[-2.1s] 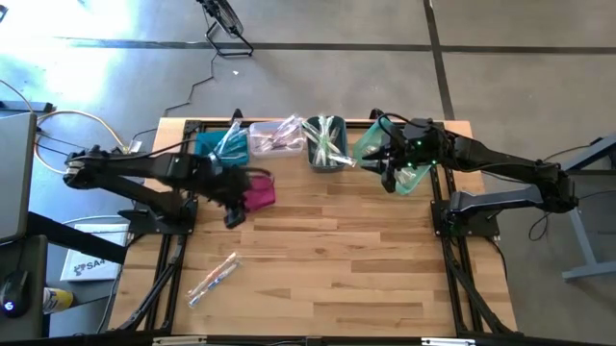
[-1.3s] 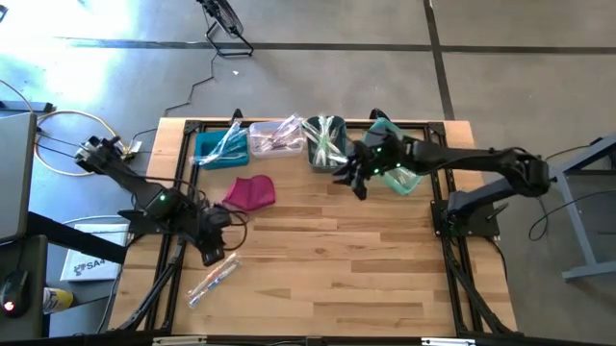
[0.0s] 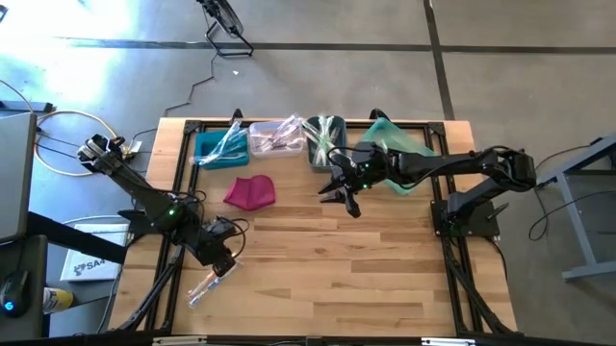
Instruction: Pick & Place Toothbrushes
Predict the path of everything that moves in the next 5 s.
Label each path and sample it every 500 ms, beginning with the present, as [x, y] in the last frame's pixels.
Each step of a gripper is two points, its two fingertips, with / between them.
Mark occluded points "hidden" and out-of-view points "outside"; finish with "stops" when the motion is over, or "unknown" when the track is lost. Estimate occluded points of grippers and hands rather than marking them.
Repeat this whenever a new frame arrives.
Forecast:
blue wrapped toothbrush: [214, 284] [214, 284] [214, 284] [214, 284] [214, 284] [214, 284] [214, 284] [213, 284] [213, 285] [218, 296] [217, 298]
robot's left gripper: [229, 252]/[234, 261] [241, 263]/[245, 270] [242, 268]/[247, 275] [231, 286]/[237, 294] [227, 277]/[232, 286] [223, 270]/[229, 279] [226, 269]/[232, 277] [227, 270]/[233, 279] [226, 273]/[231, 281] [232, 283]/[233, 284] [232, 287]/[232, 288]
robot's right gripper: [321, 200]/[320, 193] [321, 204]/[319, 197] [320, 214]/[317, 207] stops

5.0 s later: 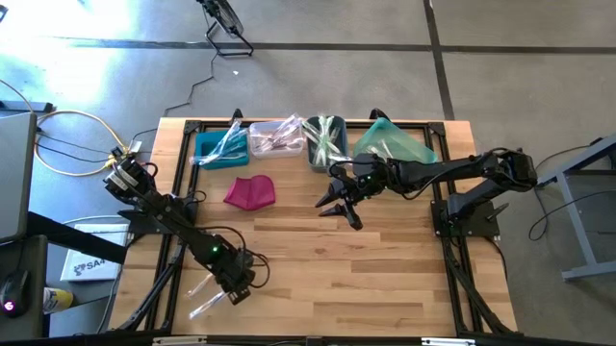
blue wrapped toothbrush: [217, 298] [222, 288] [227, 278] [238, 243] [244, 194] [231, 155] [223, 145] [220, 147] stops
robot's left gripper: [232, 287]/[232, 288] [235, 285]/[235, 285] [248, 275]/[248, 276] [252, 236]/[252, 237] [253, 190]/[253, 190] [247, 145]/[247, 145] [240, 124]/[241, 125] [231, 119]/[232, 120] [228, 126]/[228, 127] [228, 128]/[230, 129] [225, 126]/[231, 132]

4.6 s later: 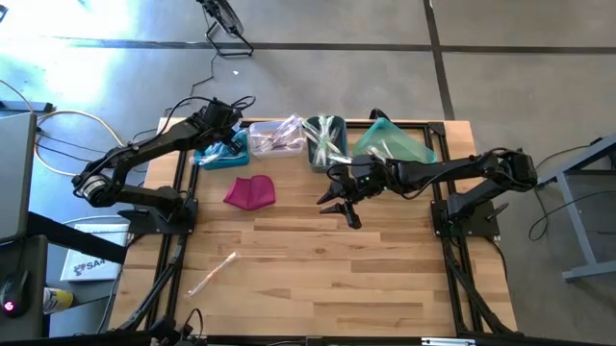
robot's left gripper: [228, 127]/[230, 129] [225, 126]/[232, 133] [227, 127]/[234, 134] [231, 129]/[238, 135] [223, 131]/[231, 137] [244, 157]/[250, 165] [254, 188]/[259, 197] [255, 209]/[260, 218] [252, 230]/[257, 238] [250, 245]/[255, 253] [240, 277]/[246, 284]

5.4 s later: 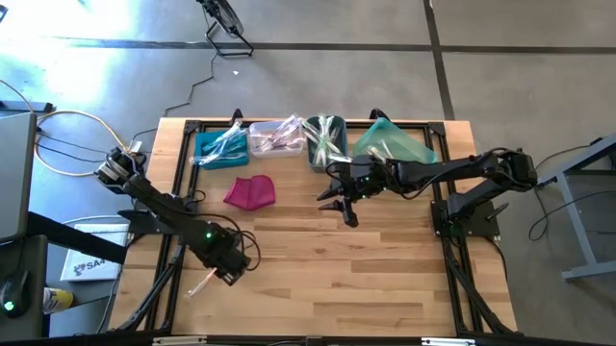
orange wrapped toothbrush: [212, 275] [212, 275] [212, 275] [212, 275] [213, 277] [214, 278] [228, 256] [259, 215] [272, 197] [280, 185] [287, 175]
robot's left gripper: [213, 263]/[221, 271] [222, 254]/[230, 261] [221, 255]/[228, 263] [224, 259]/[230, 266] [224, 260]/[227, 263] [227, 263]/[228, 263] [241, 249]/[241, 249] [269, 207]/[269, 207] [287, 169]/[287, 169] stops
robot's right gripper: [320, 208]/[318, 200] [320, 209]/[318, 202] [320, 209]/[318, 202] [320, 209]/[318, 202] [320, 209]/[318, 202] [320, 210]/[318, 202] [324, 217]/[322, 210] [323, 207]/[321, 200] [317, 193]/[316, 186] [303, 184]/[303, 175] [291, 182]/[293, 170]

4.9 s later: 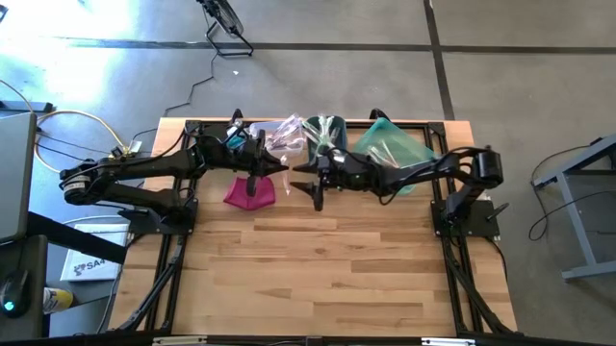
orange wrapped toothbrush: [286, 175] [290, 175] [293, 175] [293, 176] [293, 177] [293, 177] [294, 176] [312, 165] [351, 143] [376, 143] [383, 159]
robot's left gripper: [289, 167]/[289, 167] [293, 166]/[293, 167] [296, 166]/[296, 166] [296, 166]/[296, 166] [296, 165]/[296, 167] [296, 161]/[295, 170] [295, 161]/[295, 172] [286, 163]/[286, 175] [275, 167]/[276, 178] stops
robot's right gripper: [292, 181]/[294, 169] [290, 183]/[292, 170] [291, 183]/[293, 170] [292, 180]/[292, 175] [292, 178]/[293, 176] [292, 178]/[293, 176] [293, 175]/[293, 173] [303, 165]/[304, 164] [356, 141]/[357, 140] [386, 137]/[388, 136] [389, 144]/[391, 143]

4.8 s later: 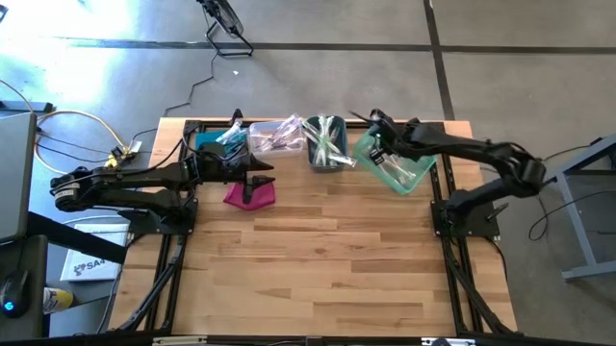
robot's left gripper: [274, 169]/[275, 179] [274, 170]/[275, 180] [274, 170]/[275, 180] [274, 170]/[275, 180] [274, 170]/[275, 180] [274, 170]/[275, 180] [274, 170]/[275, 180] [274, 170]/[275, 180] [274, 170]/[275, 180] [272, 172]/[273, 183] [262, 172]/[263, 183]
robot's right gripper: [389, 140]/[390, 139] [392, 148]/[394, 147] [392, 154]/[395, 152] [390, 146]/[399, 140] [365, 142]/[365, 142] [338, 157]/[338, 157] [331, 181]/[331, 181] [330, 184]/[330, 184] [330, 184]/[330, 184] [330, 185]/[330, 185] [336, 183]/[336, 183]

